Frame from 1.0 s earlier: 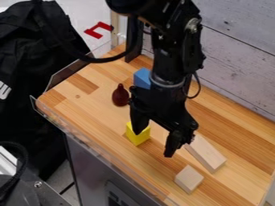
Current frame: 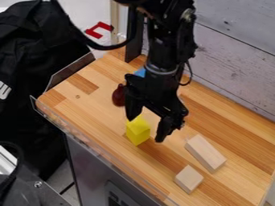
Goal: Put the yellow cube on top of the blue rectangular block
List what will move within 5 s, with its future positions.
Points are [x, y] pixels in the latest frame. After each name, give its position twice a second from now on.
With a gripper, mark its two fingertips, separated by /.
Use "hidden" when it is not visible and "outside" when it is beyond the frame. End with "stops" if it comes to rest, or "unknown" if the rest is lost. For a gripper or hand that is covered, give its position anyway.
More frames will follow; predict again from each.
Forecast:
yellow cube: [138, 131] [138, 131] [138, 132] [143, 112] [145, 78] [146, 61] [150, 59] [152, 68] [151, 75] [153, 69] [151, 70]
black robot gripper: [131, 120]/[159, 141] [123, 125]/[149, 144] [125, 133]/[143, 147] [130, 115]/[149, 126] [132, 81]/[152, 91] [133, 65]/[152, 74] [136, 63]/[154, 72] [139, 71]/[156, 80] [138, 78]/[155, 88] [140, 72]/[157, 81] [138, 73]/[155, 82]

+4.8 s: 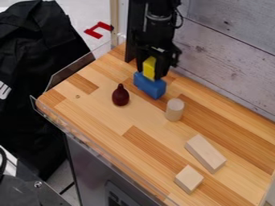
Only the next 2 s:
yellow cube: [153, 68] [148, 72] stops
black robot gripper: [140, 71]/[158, 80] [135, 74]/[153, 83] [133, 68]/[157, 79] [134, 51]/[162, 62] [125, 70]/[156, 89]

